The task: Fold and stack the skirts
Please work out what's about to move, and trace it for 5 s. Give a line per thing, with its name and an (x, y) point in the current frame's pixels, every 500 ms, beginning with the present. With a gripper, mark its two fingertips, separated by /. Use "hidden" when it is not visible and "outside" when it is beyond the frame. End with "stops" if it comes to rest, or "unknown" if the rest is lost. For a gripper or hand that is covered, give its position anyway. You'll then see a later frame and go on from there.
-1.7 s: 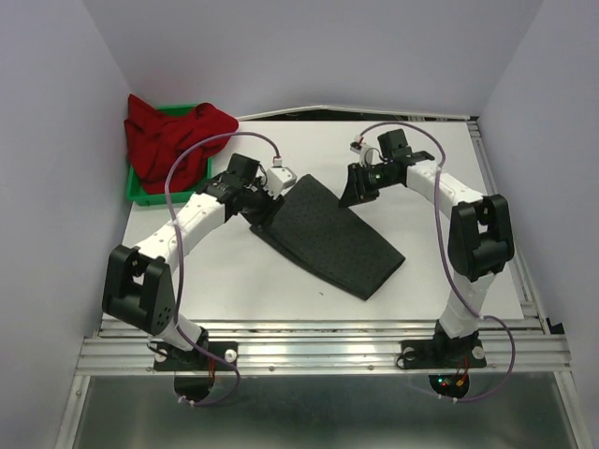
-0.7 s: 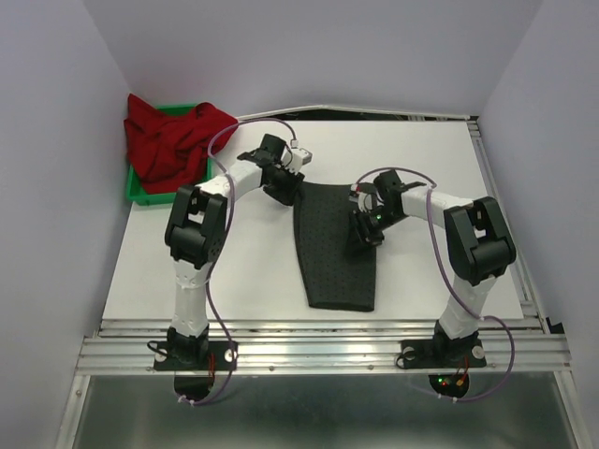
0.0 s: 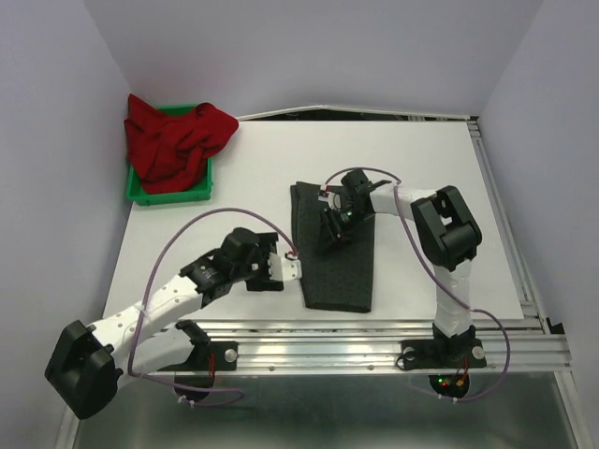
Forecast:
dark grey dotted skirt: (334, 246) (330, 239) (328, 236) (328, 236) (328, 238) (321, 241) (322, 243) (324, 248) (328, 248) (327, 259) (325, 273)
robot's left gripper: (265, 240)/(269, 271) (298, 263)/(294, 292) (311, 261)/(308, 290) (314, 277)/(313, 289) (312, 288)/(312, 288) (323, 289)/(323, 289) (323, 288)/(323, 288) (322, 285)/(322, 285) (325, 283)/(325, 283) (324, 290)/(324, 290) (333, 254)/(333, 254)
robot's right gripper: (317, 252)/(325, 253) (310, 240)/(317, 242) (311, 240)/(317, 242) (311, 240)/(317, 243) (310, 237)/(317, 238) (302, 258)/(307, 258) (303, 251)/(312, 251) (342, 262)/(350, 267) (334, 217)/(343, 217) (329, 206)/(337, 203) (325, 248)/(326, 247)

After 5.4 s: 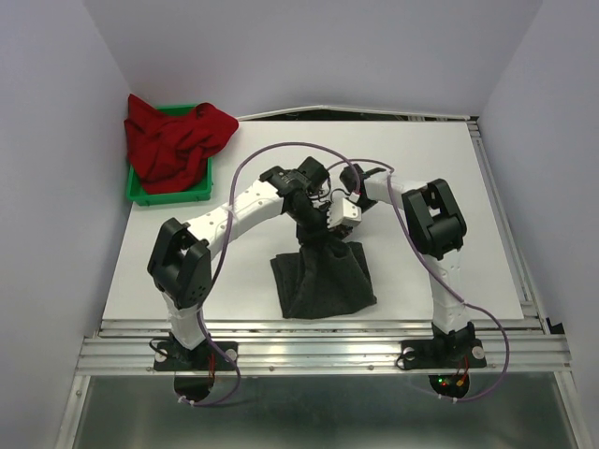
dark grey dotted skirt: (323, 279) (323, 265) (324, 264) (324, 263) (320, 244) (321, 239) (319, 244) (319, 245) (326, 252) (328, 260) (328, 262)
robot's left gripper: (322, 250)/(322, 250) (322, 245)/(322, 245) (315, 298)/(315, 299) (327, 294)/(327, 295) (308, 280)/(308, 280) (303, 295)/(303, 295) (308, 295)/(308, 295) (317, 279)/(317, 279) (326, 281)/(326, 281) (328, 253)/(328, 254) (321, 234)/(321, 235)
robot's right gripper: (323, 250)/(325, 250) (322, 226)/(323, 226) (319, 193)/(329, 189) (313, 268)/(316, 267) (307, 232)/(311, 232) (311, 210)/(318, 211) (291, 262)/(293, 263) (295, 273)/(299, 274) (296, 208)/(306, 206) (310, 225)/(314, 223) (310, 238)/(312, 238)

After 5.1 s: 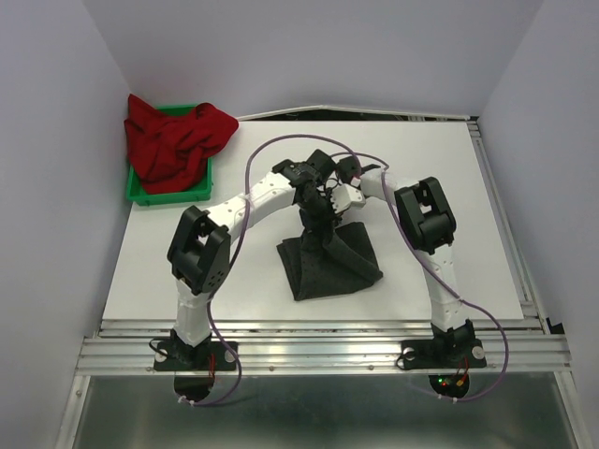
dark grey dotted skirt: (328, 262) (328, 262) (328, 260) (328, 260) (328, 260) (328, 259) (324, 267) (324, 267) (328, 255) (330, 252) (334, 250)
robot's left gripper: (321, 233)/(321, 233) (312, 220)/(318, 235) (293, 205)/(304, 218) (296, 225)/(307, 233) (302, 218)/(313, 231) (311, 228)/(312, 229) (295, 237)/(295, 237) (287, 248)/(287, 249) (279, 193)/(287, 201) (302, 243)/(307, 246) (297, 251)/(303, 253)
robot's right gripper: (310, 238)/(312, 238) (305, 228)/(313, 228) (330, 183)/(345, 179) (348, 226)/(363, 218) (339, 242)/(352, 229) (344, 237)/(348, 234) (343, 234)/(344, 234) (337, 243)/(338, 243) (333, 232)/(355, 227) (332, 237)/(347, 231) (345, 253)/(361, 253)

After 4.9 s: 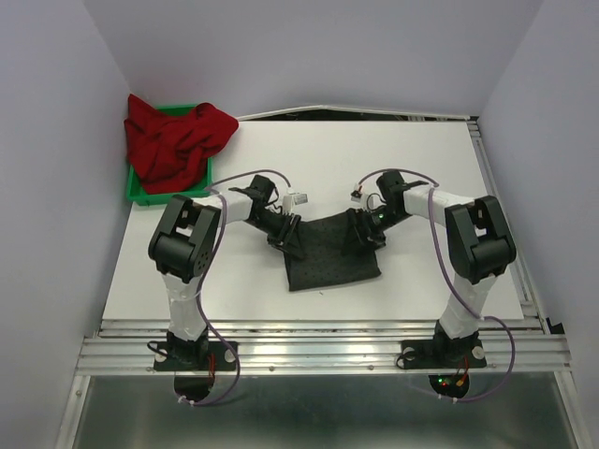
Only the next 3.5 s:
dark grey dotted skirt: (330, 252) (346, 244) (349, 242) (351, 242) (353, 242) (432, 232) (461, 253) (462, 253)
robot's left gripper: (298, 255)/(303, 257) (263, 175)/(287, 194) (254, 200)/(280, 214) (313, 209)/(341, 217) (246, 175)/(277, 175) (238, 179)/(270, 183) (238, 192)/(269, 200) (242, 191)/(271, 204)
robot's right gripper: (345, 255)/(359, 255) (358, 226)/(380, 219) (359, 233)/(382, 221) (387, 224)/(408, 216) (344, 252)/(362, 241) (421, 244)/(443, 239) (457, 269)/(480, 265) (462, 250)/(487, 245)

